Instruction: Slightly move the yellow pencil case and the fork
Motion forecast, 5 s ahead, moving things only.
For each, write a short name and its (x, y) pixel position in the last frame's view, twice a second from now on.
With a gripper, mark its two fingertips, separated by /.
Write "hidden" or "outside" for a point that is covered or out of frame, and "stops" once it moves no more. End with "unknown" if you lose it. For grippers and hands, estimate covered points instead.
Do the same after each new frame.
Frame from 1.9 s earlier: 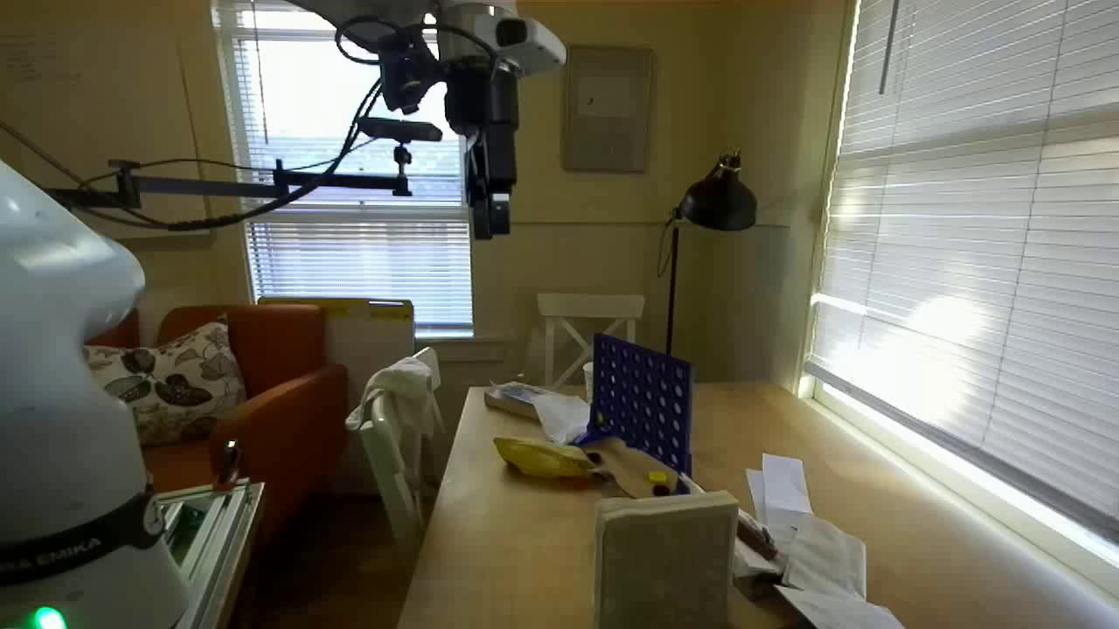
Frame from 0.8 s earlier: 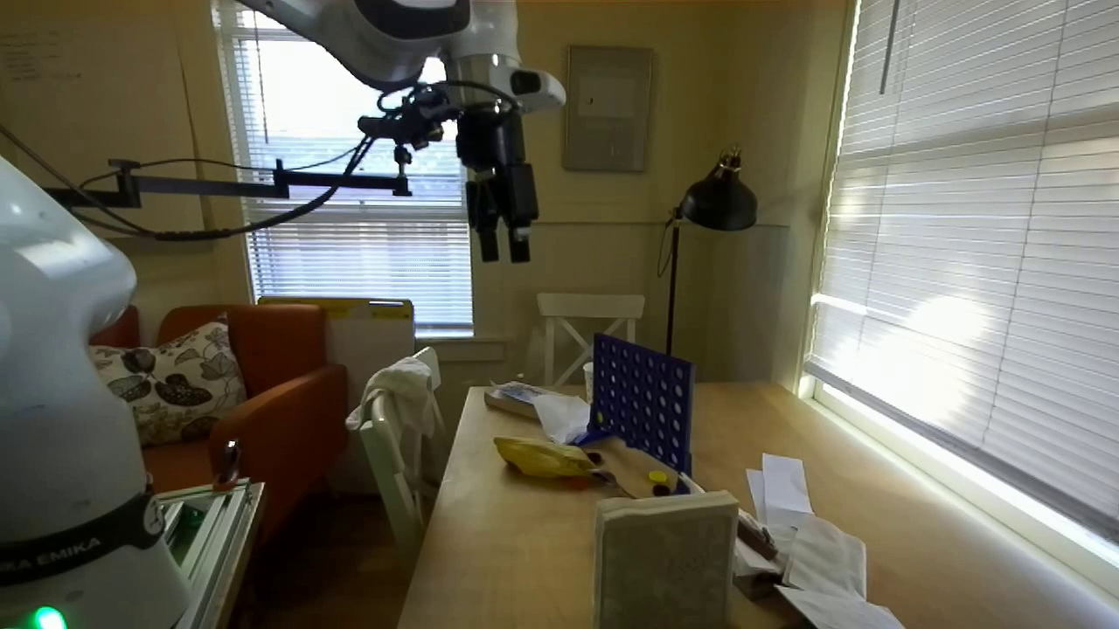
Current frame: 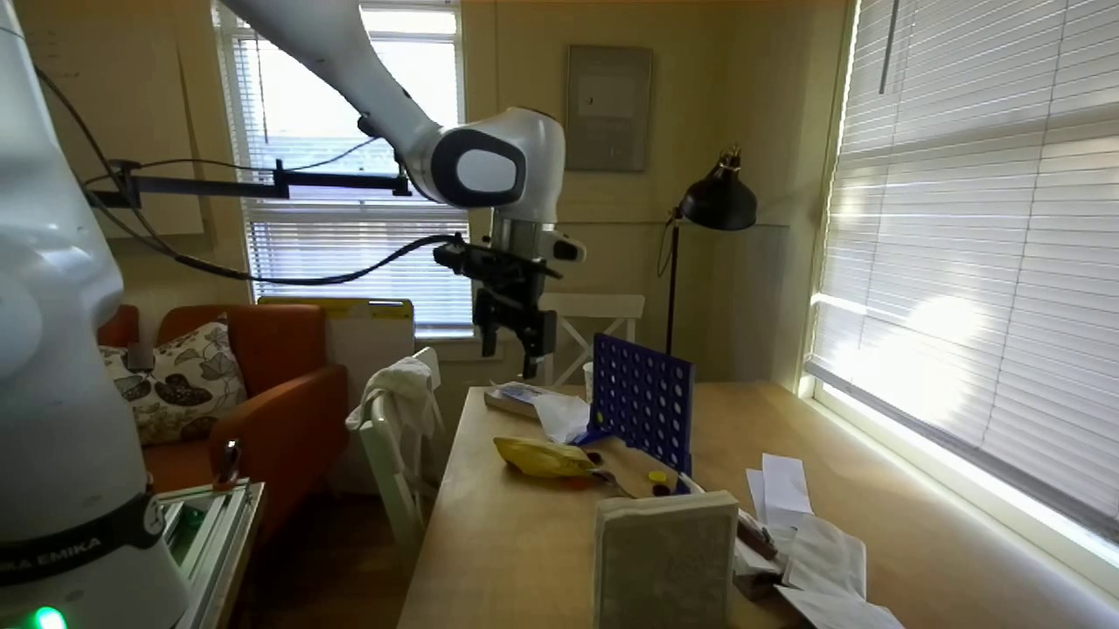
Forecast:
gripper: (529, 378)/(492, 358) (521, 419)/(474, 403) (550, 476)/(493, 471) (569, 477)/(513, 470) (585, 461)/(534, 461) (582, 456)/(537, 453) (585, 463)/(540, 458) (589, 458)/(549, 453) (596, 467)/(557, 461) (598, 468)/(564, 463) (583, 469)/(570, 467)

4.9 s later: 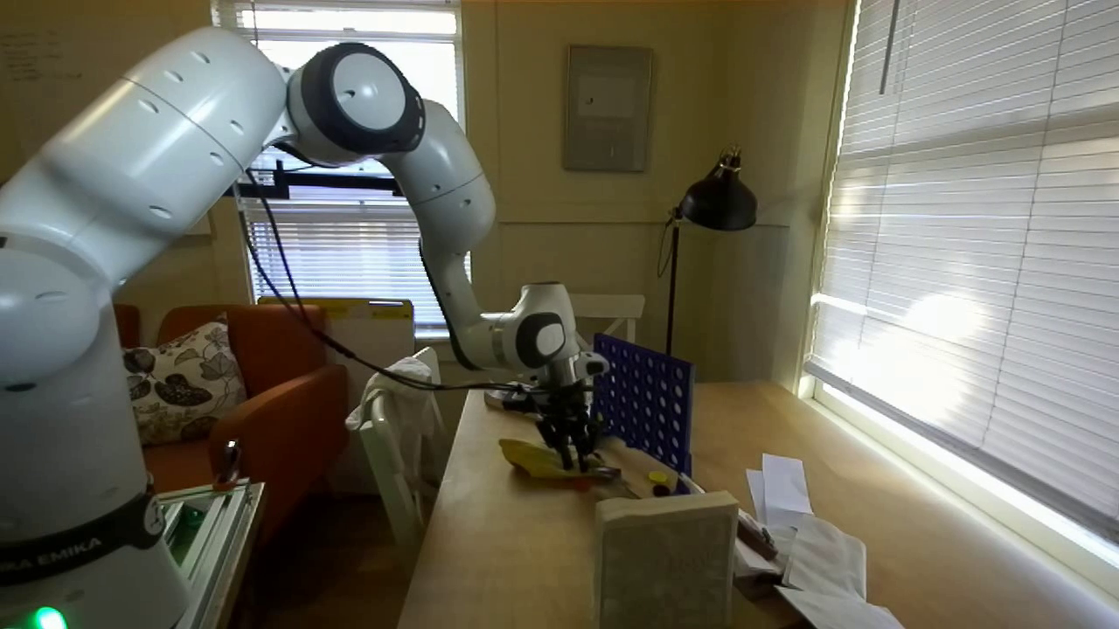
gripper: (586, 469)/(570, 467) (575, 469)/(575, 469) (560, 473)/(560, 473) (547, 472)/(547, 472) (538, 465)/(537, 465) (544, 457)/(524, 462) (583, 451)/(540, 463) (579, 451)/(535, 454) (576, 449)/(533, 450) (589, 455)/(545, 456) (585, 462)/(549, 463)

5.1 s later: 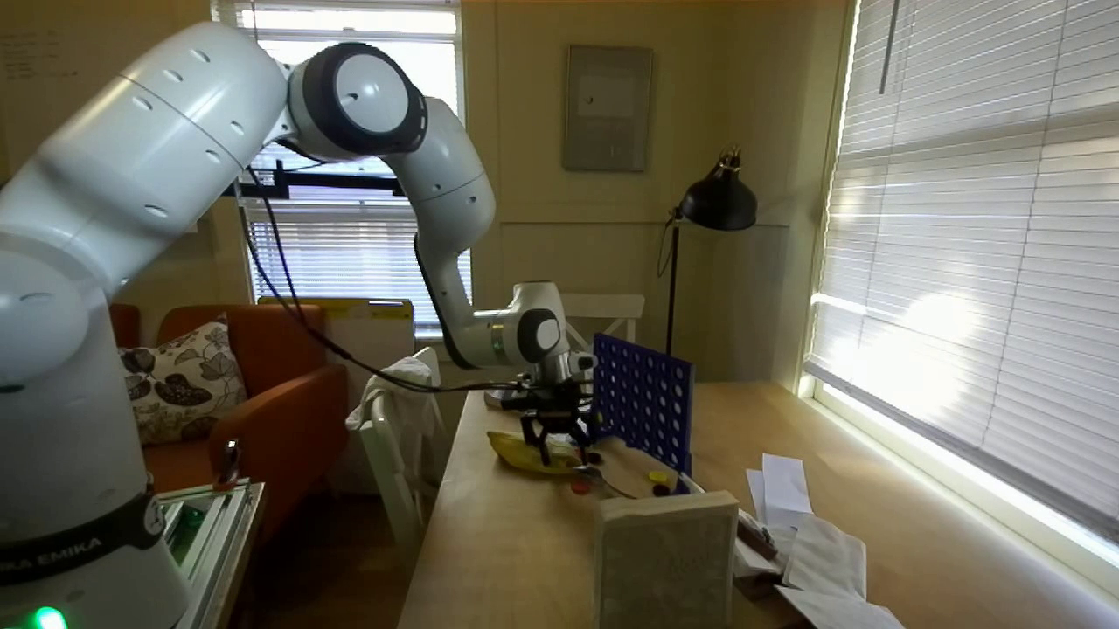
yellow pencil case: (533, 456) (535, 456) (536, 455) (537, 454) (529, 448) (517, 447) (511, 449) stops
metal fork: (614, 487) (614, 487) (614, 485) (615, 483) (609, 475) (601, 472) (591, 479) (580, 488) (570, 496) stops
gripper: (585, 462)/(549, 463) (579, 464)/(551, 464) (567, 468)/(559, 468) (563, 469)/(562, 469) (557, 452)/(556, 452) (539, 443)/(538, 443) (521, 460)/(520, 460) (515, 470)/(509, 470) (532, 464)/(505, 467) (554, 463)/(520, 471) (580, 468)/(557, 481)

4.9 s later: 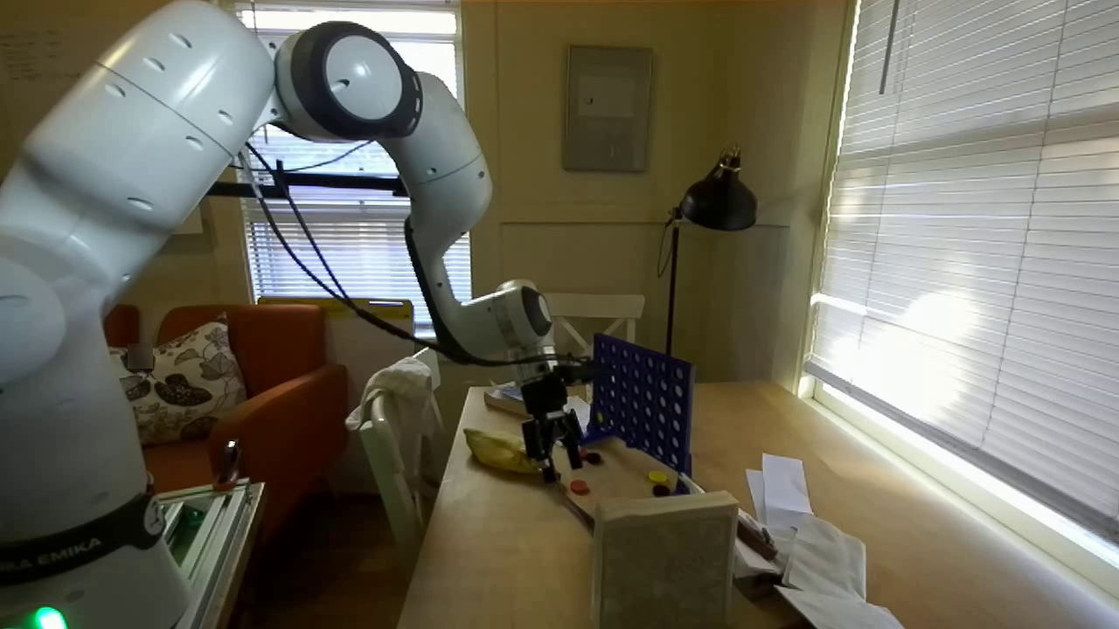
metal fork: (570, 496) (570, 496) (570, 496) (570, 496) (573, 496) (578, 493) (576, 494) (560, 505) (542, 519) (526, 536) (523, 545)
gripper: (578, 467)/(554, 480) (579, 467)/(549, 482) (578, 472)/(544, 487) (575, 485)/(560, 491) (572, 487)/(569, 489) (578, 475)/(574, 476) (570, 474)/(566, 474) (566, 479)/(562, 479) (562, 500)/(559, 499) (532, 529)/(529, 527) (541, 547)/(538, 545)

